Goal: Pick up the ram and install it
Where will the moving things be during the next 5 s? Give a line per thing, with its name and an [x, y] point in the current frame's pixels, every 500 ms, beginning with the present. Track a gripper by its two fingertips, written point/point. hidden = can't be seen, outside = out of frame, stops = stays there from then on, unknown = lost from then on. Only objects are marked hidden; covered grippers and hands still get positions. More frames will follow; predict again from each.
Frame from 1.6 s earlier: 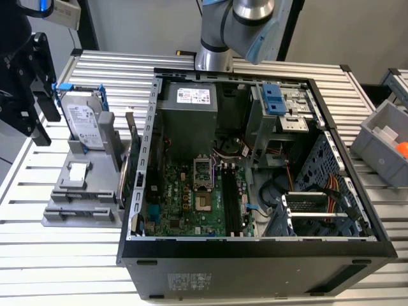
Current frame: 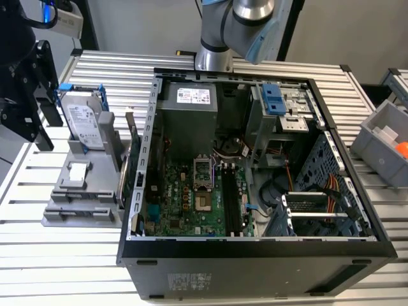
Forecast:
gripper: outside/[1, 212] outside/[3, 213] outside/[4, 214] outside/[5, 215] outside/[5, 216] outside/[5, 216] stops

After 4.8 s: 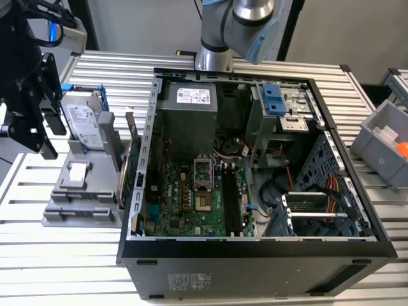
gripper: outside/[7, 219] outside/[8, 219] outside/[9, 221] outside/[10, 222] outside/[11, 224] outside/[13, 226] [1, 176]/[14, 227] [1, 176]/[14, 227] [2, 178]/[15, 229] [3, 180]/[16, 231] [4, 181]/[17, 232]

